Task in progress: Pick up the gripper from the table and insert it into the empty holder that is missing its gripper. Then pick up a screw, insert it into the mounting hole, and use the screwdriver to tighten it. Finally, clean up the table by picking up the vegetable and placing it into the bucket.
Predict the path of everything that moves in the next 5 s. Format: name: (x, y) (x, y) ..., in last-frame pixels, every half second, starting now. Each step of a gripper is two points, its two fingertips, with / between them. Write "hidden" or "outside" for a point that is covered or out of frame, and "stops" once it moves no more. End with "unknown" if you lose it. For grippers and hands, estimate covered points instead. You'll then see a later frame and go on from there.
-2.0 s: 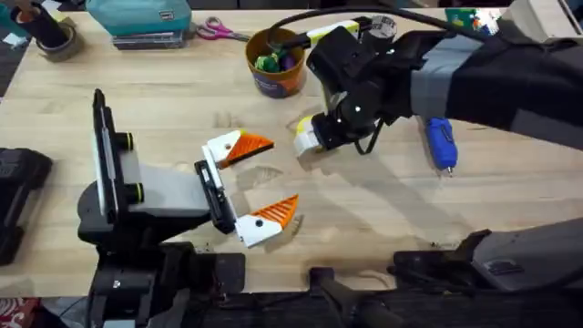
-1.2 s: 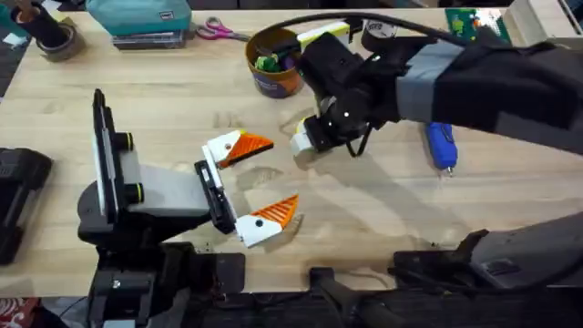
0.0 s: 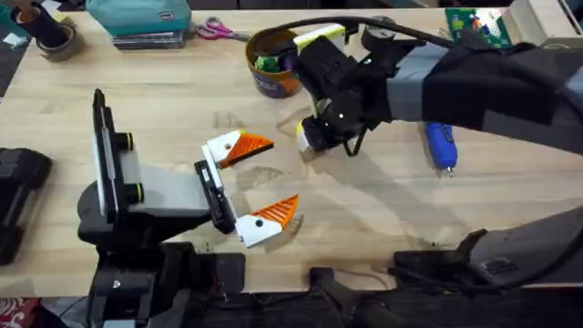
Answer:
right gripper: (307, 135)/(316, 123) (309, 132)/(315, 125) (310, 130)/(314, 126) (311, 126)/(313, 123) (321, 99)/(324, 96) (334, 67)/(337, 64) (323, 66)/(326, 63) (278, 83)/(280, 80) (244, 111)/(246, 108) (229, 118)/(232, 115) (223, 122)/(226, 119)

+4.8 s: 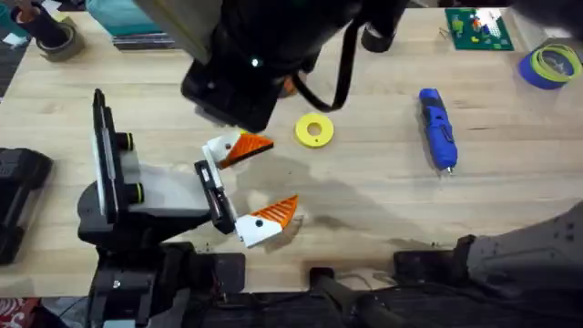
right gripper: (222, 118)/(225, 116) (225, 127)/(228, 125) (227, 136)/(230, 133) (229, 143)/(232, 141) stops

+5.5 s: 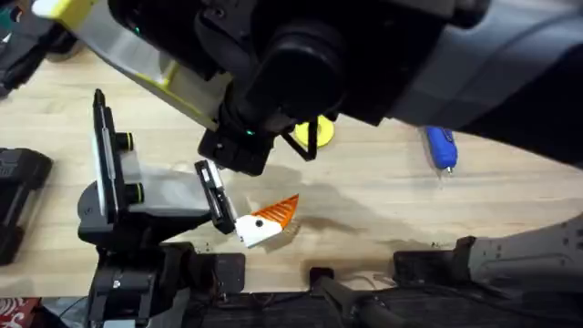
small black screw: hidden hidden hidden hidden hidden hidden (228, 147) (228, 147) (228, 147) (228, 147) (234, 161)
left gripper: (274, 144)/(299, 193) (274, 145)/(299, 195) (274, 145)/(299, 195) (274, 145)/(299, 195) (274, 144)/(299, 194) (274, 144)/(299, 194) (274, 145)/(299, 195) (274, 145)/(299, 195) (274, 145)/(299, 195) (274, 145)/(299, 195) (281, 157)/(291, 179)
right gripper: (228, 147)/(230, 144) (228, 148)/(230, 145) (228, 148)/(230, 145) (228, 148)/(230, 145) (221, 159)/(235, 134) (220, 163)/(239, 114) (241, 143)/(258, 93) (310, 113)/(353, 56) (335, 166)/(347, 113) (334, 171)/(342, 115) (334, 170)/(342, 115)

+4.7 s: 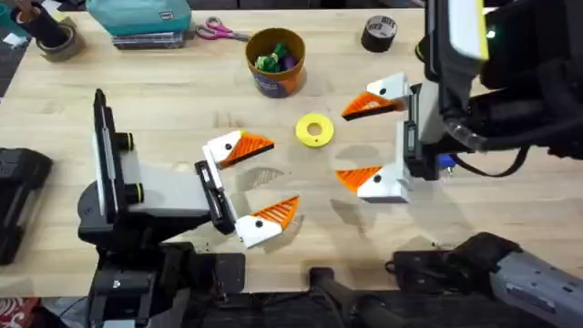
blue electric screwdriver: (438, 130) (438, 130) (438, 130) (438, 130) (438, 130) (438, 130) (438, 130) (438, 130) (436, 130) (440, 123) (458, 75)
small black screw: (228, 147) (239, 171) stops
left gripper: (274, 145)/(299, 195) (285, 166)/(286, 169) stops
right gripper: (334, 171)/(342, 115) (334, 169)/(342, 115) (407, 114)/(430, 73) (444, 85)/(481, 55) (427, 98)/(476, 76) (416, 109)/(470, 92) (408, 118)/(464, 105) (406, 124)/(457, 114) (413, 123)/(448, 117) (424, 112)/(449, 109) (445, 58)/(472, 57)

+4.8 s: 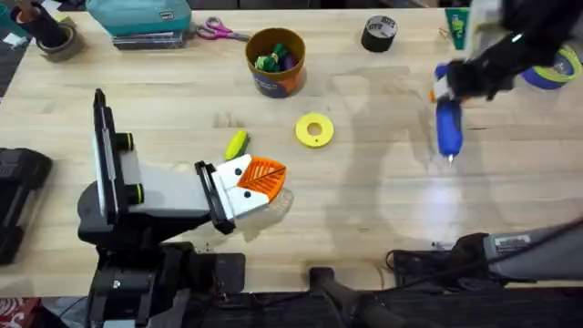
blue electric screwdriver: (447, 111) (475, 20) hidden (308, 2) (239, 3) (161, 10) (153, 24) (169, 40) (179, 57) (183, 66) (183, 71)
right gripper: (433, 97)/(457, 96) (465, 0)/(494, 0) outside outside outside outside (110, 0)/(159, 0) (104, 4)/(160, 0) (119, 28)/(170, 4) (146, 59)/(186, 16) (153, 73)/(189, 26)

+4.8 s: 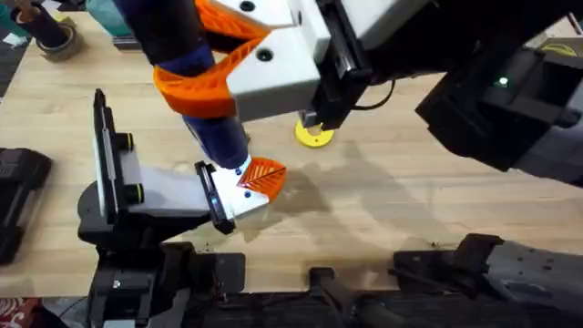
blue electric screwdriver: (184, 69) (182, 73) (181, 77) (182, 80) (183, 84) (183, 86) (184, 87) (184, 88) stops
right gripper: (153, 69)/(189, 24) (154, 79)/(187, 29) (156, 88)/(186, 35) (160, 94)/(187, 42) (165, 99)/(188, 48) (168, 103)/(189, 52) (168, 104)/(189, 54) (168, 105)/(189, 55) stops

